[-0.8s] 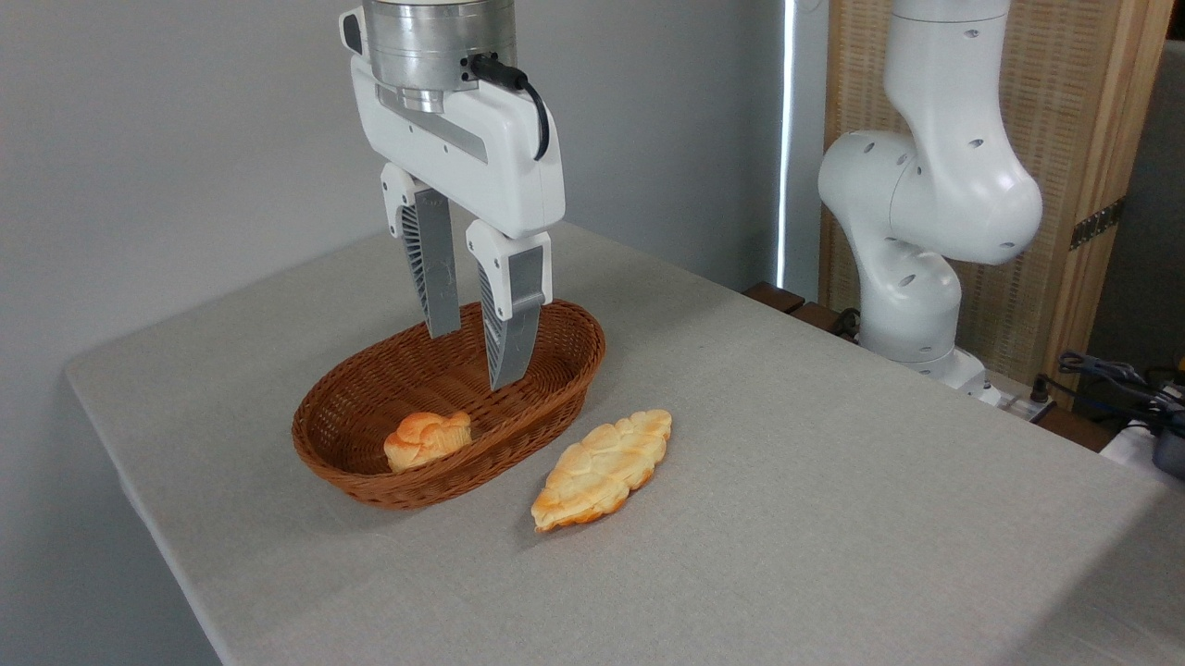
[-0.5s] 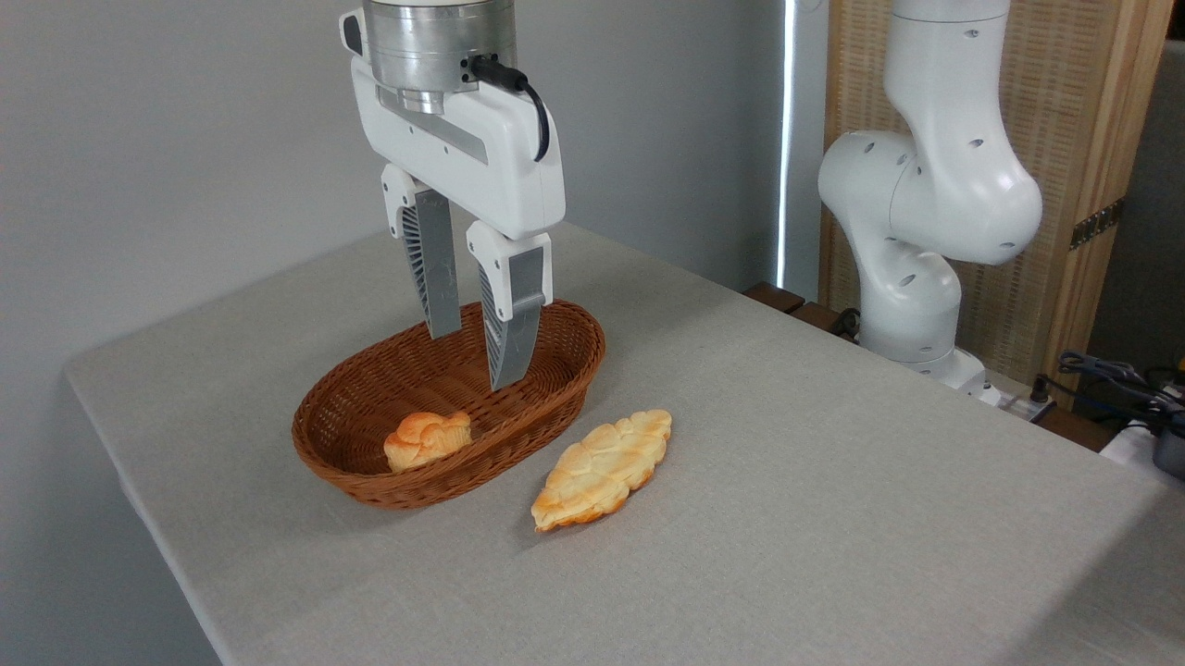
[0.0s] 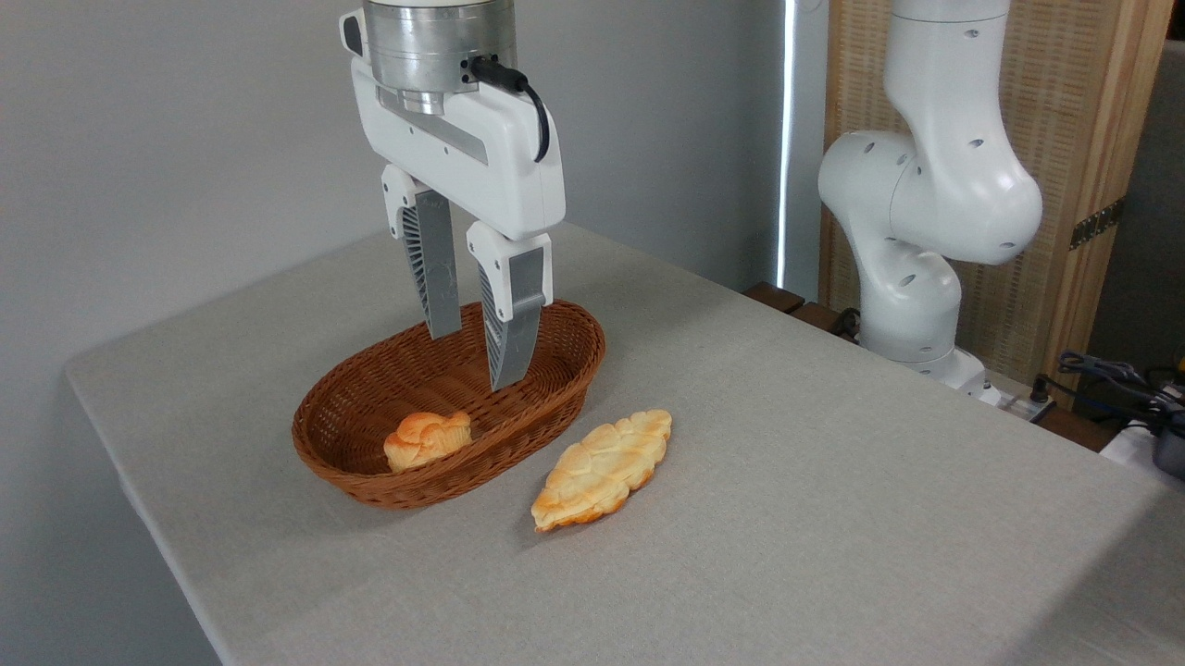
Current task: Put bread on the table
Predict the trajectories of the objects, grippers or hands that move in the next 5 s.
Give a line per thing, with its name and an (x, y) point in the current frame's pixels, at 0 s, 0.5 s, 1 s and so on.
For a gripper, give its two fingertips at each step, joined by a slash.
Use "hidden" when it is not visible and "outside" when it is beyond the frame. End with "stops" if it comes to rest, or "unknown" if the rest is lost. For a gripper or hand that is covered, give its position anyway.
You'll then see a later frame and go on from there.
round knotted bread roll: (428, 444) (428, 444) (428, 444) (428, 444) (428, 444) (428, 444) (428, 444) (429, 442) (430, 441) (403, 412) (427, 438)
robot gripper: (504, 387)/(442, 335) (480, 398)/(442, 347) (456, 409)/(441, 359) (446, 434)/(439, 383) (444, 450)/(442, 400) (444, 455)/(442, 405) (444, 455)/(442, 405) (444, 449)/(442, 411) (444, 443)/(442, 417) (416, 410)/(416, 387) (443, 435)/(440, 412)

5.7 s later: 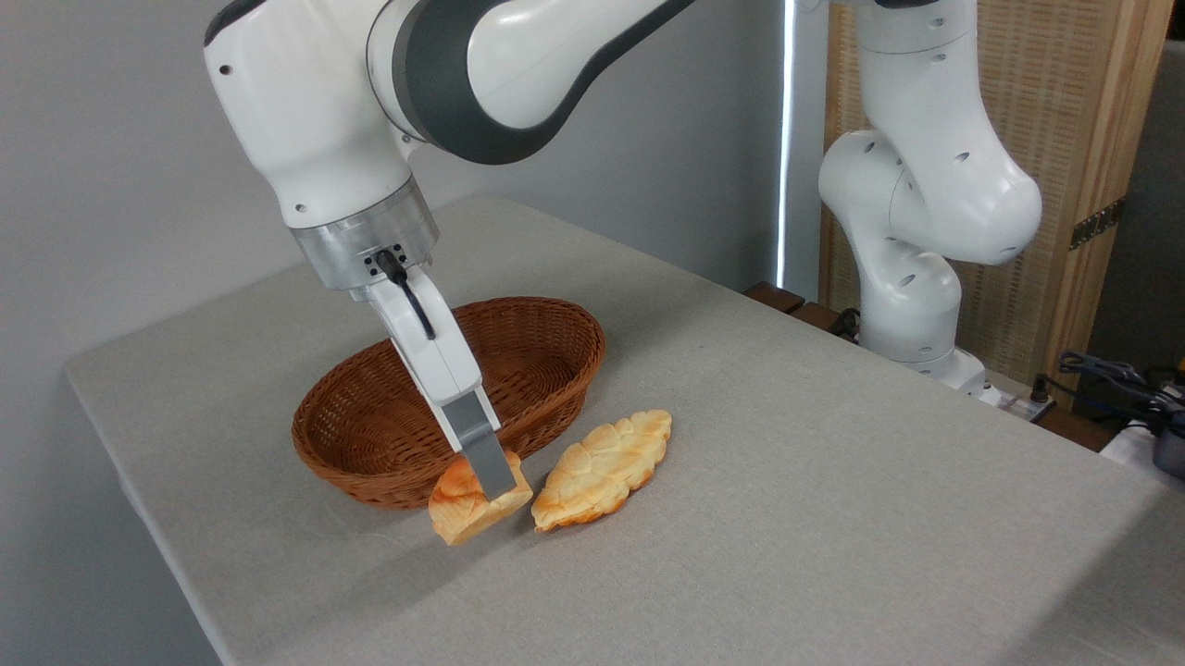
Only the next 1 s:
round knotted bread roll: (480, 496) (496, 534) (513, 571)
robot gripper: (502, 494)/(494, 468) (478, 445)/(447, 409) (455, 396)/(400, 350)

